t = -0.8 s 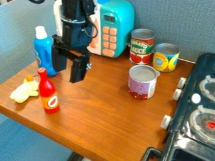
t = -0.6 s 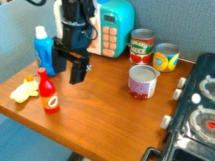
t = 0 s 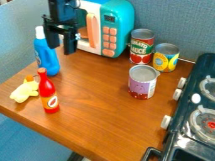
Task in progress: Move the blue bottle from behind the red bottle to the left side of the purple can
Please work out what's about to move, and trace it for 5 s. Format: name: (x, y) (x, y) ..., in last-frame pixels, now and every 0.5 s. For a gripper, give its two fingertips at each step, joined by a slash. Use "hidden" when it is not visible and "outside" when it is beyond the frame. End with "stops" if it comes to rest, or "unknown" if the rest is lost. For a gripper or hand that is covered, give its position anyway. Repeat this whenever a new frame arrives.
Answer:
blue bottle with white cap: (46, 53) (46, 53) (46, 53) (46, 53) (46, 53) (48, 54) (49, 54) (46, 54) (43, 54) (69, 58) (87, 60)
black robot gripper: (54, 47)/(69, 53) (28, 31)/(41, 37) (28, 31)/(40, 37) (27, 31)/(39, 37) (30, 36)/(41, 42) (36, 35)/(49, 41) (40, 31)/(54, 36) (34, 28)/(43, 32) (29, 31)/(36, 35) (59, 32)/(66, 36) (80, 33)/(87, 37)

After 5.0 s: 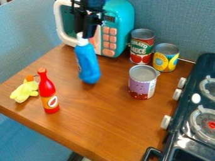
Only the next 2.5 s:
blue bottle with white cap: (87, 60) (93, 63) (95, 64) stops
black robot gripper: (80, 33)/(87, 37) (87, 37)/(94, 41) (89, 43)/(99, 46) (83, 45)/(101, 50) (67, 41)/(85, 48) (53, 37)/(71, 45)

